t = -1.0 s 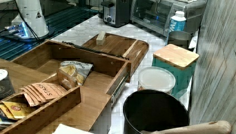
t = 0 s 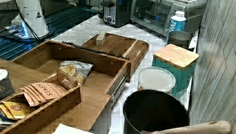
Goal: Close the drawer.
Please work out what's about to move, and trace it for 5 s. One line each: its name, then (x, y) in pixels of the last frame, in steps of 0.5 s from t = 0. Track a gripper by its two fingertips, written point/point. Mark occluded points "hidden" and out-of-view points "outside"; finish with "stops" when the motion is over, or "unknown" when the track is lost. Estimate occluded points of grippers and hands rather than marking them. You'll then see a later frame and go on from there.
wooden drawer with black handle: (75, 70) (75, 70) (75, 70) (75, 70) (73, 72) (69, 76) (53, 89) (40, 100) (39, 102) stops
white and yellow snack bag: (75, 74) (75, 74) (75, 74) (75, 74) (73, 75) (69, 79) hidden hidden hidden hidden hidden
black robot gripper: outside (119, 21)/(121, 20) (114, 40)/(116, 39) (109, 55)/(111, 54) (106, 56)/(108, 55) (100, 60)/(102, 59) (89, 72)/(92, 70) (80, 84)/(82, 82) (78, 86)/(80, 84) stops

